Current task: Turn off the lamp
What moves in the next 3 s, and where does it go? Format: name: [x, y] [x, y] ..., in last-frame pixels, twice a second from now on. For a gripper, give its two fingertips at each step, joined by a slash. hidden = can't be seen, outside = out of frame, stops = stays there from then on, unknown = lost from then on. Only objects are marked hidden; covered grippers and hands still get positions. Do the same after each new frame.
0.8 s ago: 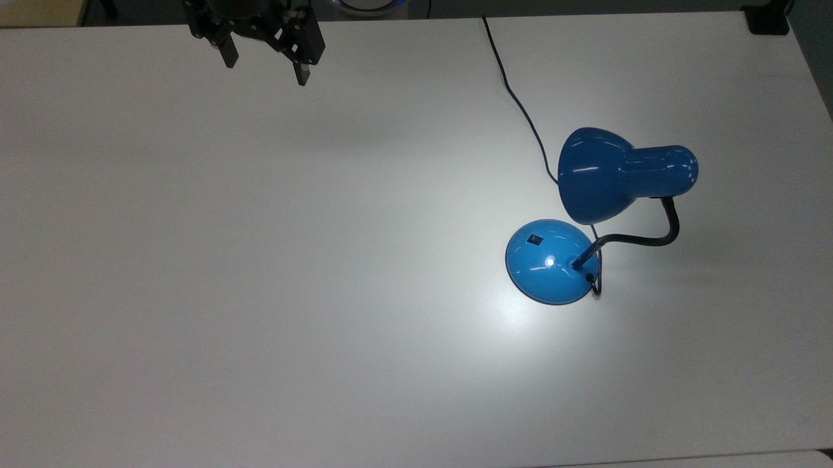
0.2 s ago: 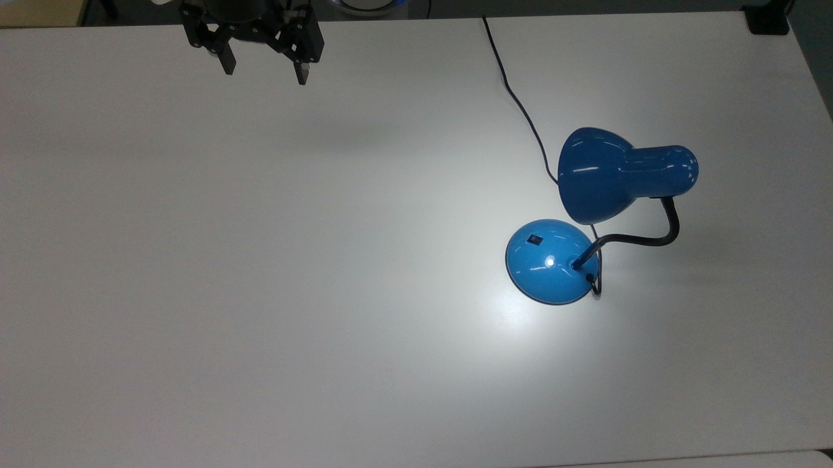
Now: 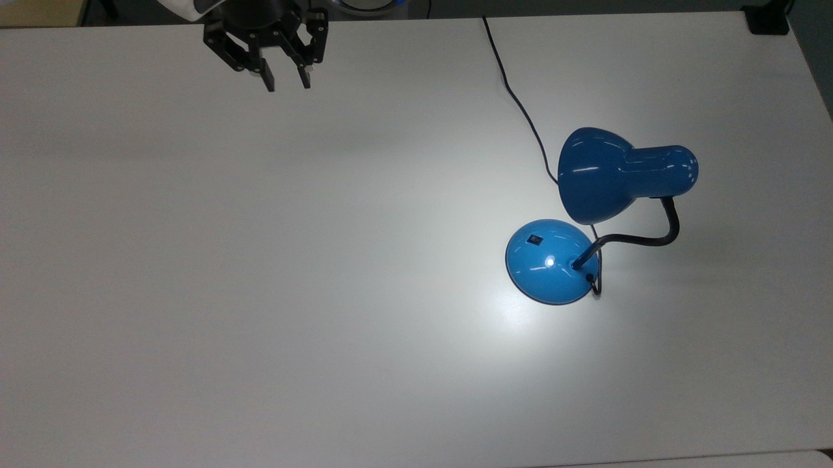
gripper: [269, 84]/[306, 82] [437, 146]/[437, 146] [510, 208]/[511, 208] [531, 234]/[532, 233] [528, 239]/[528, 239] [457, 205]/[457, 205] [247, 68]/[290, 69]

